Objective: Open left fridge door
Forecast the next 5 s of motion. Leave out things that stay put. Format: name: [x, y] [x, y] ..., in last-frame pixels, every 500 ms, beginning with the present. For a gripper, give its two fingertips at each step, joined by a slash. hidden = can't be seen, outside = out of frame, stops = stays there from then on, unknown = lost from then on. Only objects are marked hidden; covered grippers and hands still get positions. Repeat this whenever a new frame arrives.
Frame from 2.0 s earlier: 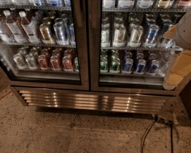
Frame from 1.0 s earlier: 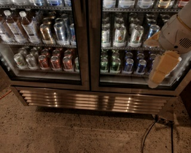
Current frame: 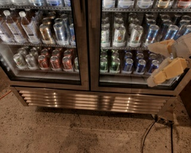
steel-framed glass fridge door: [45, 42] [45, 42] [45, 42] [45, 42] [45, 42] [45, 42] [45, 42] [45, 42] [45, 42] [52, 42] [62, 43]
robot gripper: [148, 47]/[150, 85] [146, 46]/[155, 85] [144, 46]/[161, 85] [142, 42]/[158, 81] [144, 41]/[152, 81] [143, 35]/[149, 77] [140, 17]/[144, 65] [134, 18]/[138, 66] [125, 19]/[126, 67] [125, 31]/[124, 72] [125, 32]/[124, 72]

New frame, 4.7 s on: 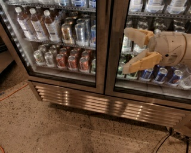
steel-framed glass fridge door: [59, 42] [64, 44] [65, 46] [62, 48] [60, 50] [65, 49] [70, 48] [70, 48] [70, 48] [69, 47] [65, 47]
robot gripper: [125, 31]/[124, 72] [125, 32]/[124, 72] [122, 29]/[121, 69] [118, 25]/[116, 65] [114, 21]/[111, 61] [115, 24]/[111, 62] [117, 27]/[110, 63] [117, 27]/[105, 54] [117, 28]/[104, 44] [113, 30]/[105, 41] [108, 34]/[104, 40]

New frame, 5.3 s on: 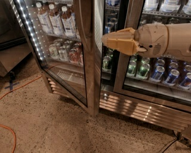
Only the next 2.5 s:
steel-framed glass fridge door: [63, 47] [29, 64] [20, 76] [19, 80] [18, 82] [17, 86]
robot gripper: [103, 37]/[103, 40] [103, 37]/[102, 40] [103, 38]/[103, 41] [103, 38]/[102, 41] [103, 38]/[102, 41] [104, 35]/[101, 47]

